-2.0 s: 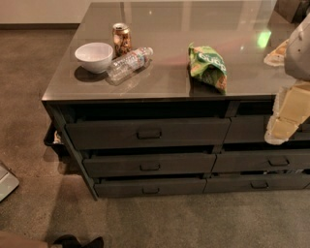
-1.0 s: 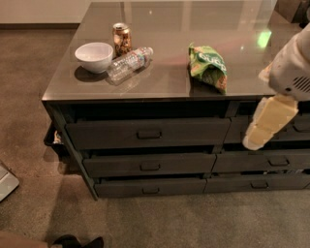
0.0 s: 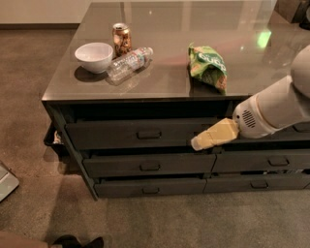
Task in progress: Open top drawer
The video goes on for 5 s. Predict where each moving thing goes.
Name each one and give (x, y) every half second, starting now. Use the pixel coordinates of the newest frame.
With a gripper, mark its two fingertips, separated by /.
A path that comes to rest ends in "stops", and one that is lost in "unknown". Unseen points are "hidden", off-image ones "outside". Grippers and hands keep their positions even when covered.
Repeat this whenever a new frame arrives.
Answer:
robot gripper with yellow fingers: (194, 144)/(196, 146) (191, 139)/(193, 141) (187, 136)/(189, 139) (175, 133)/(177, 135) (160, 128)/(162, 131) (151, 124)/(153, 127) (150, 120)/(152, 123) (146, 111)/(148, 114) (144, 109)/(146, 112) (138, 110)/(140, 113) (136, 111)/(138, 114)

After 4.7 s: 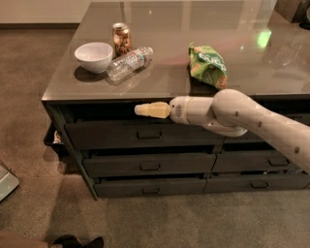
robot gripper with yellow fingers: (137, 110)/(139, 113) (135, 112)/(137, 115) (133, 115)/(135, 118) (131, 117)/(133, 120) (130, 119)/(132, 122) (130, 120)/(132, 123) (131, 121)/(133, 124) (135, 123)/(136, 125) (135, 123)/(137, 126) (136, 124)/(138, 126) (138, 124)/(139, 127)

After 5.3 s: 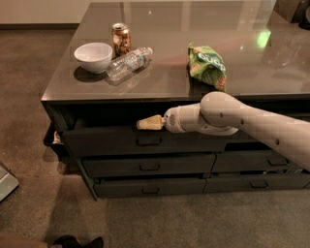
dark grey top drawer: (148, 137) (148, 138) (148, 139) (148, 141) (149, 142) (149, 144) (149, 146) (149, 149) (149, 150) (149, 153) (149, 155)
robot gripper with yellow fingers: (138, 125)/(139, 127) (138, 125)/(140, 128) (139, 127)/(140, 129) (137, 129)/(138, 132) (134, 131)/(136, 134) (138, 134)/(139, 137) (141, 138)/(143, 140) (147, 143)/(149, 144) (155, 147)/(158, 149) (164, 152)/(167, 153) (170, 154)/(174, 156)

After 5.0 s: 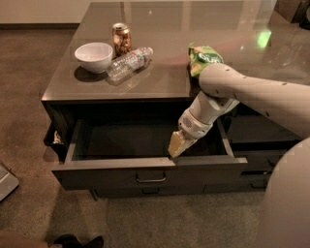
dark grey top drawer: (149, 155) (149, 156) (149, 156) (149, 156) (149, 156) (149, 156) (149, 156) (149, 156) (149, 156) (149, 157) (149, 162)
robot gripper with yellow fingers: (170, 154)/(174, 156) (172, 151)/(175, 153) (174, 148)/(177, 150) (174, 146)/(177, 148) (170, 145)/(173, 148) (168, 147)/(171, 149) (167, 147)/(170, 150) (168, 147)/(171, 150) (166, 151)/(169, 153) (165, 155)/(168, 156) (160, 165)/(163, 167)

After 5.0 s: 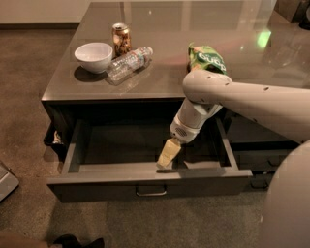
dark grey top drawer: (149, 162) (150, 168) (150, 169) (150, 169) (150, 169) (150, 169) (150, 169) (150, 169) (150, 169) (150, 169) (150, 171)
robot gripper with yellow fingers: (160, 165)/(163, 167) (158, 170)/(162, 171) (159, 168)/(163, 169) (163, 163)/(166, 165) (170, 157)/(173, 159) (168, 157)/(171, 159) (165, 157)/(169, 159) (168, 166)/(171, 168) (170, 174)/(173, 177) (172, 180)/(175, 183) (174, 183)/(178, 186)

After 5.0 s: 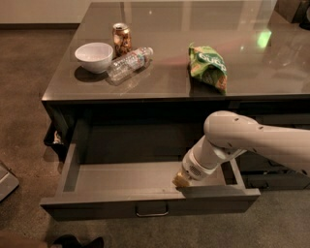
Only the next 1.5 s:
dark grey top drawer: (150, 171) (151, 176) (151, 180) (151, 184)
robot gripper with yellow fingers: (174, 183)/(178, 186) (173, 190)/(176, 192) (171, 197)/(174, 199) (170, 201)/(173, 203)

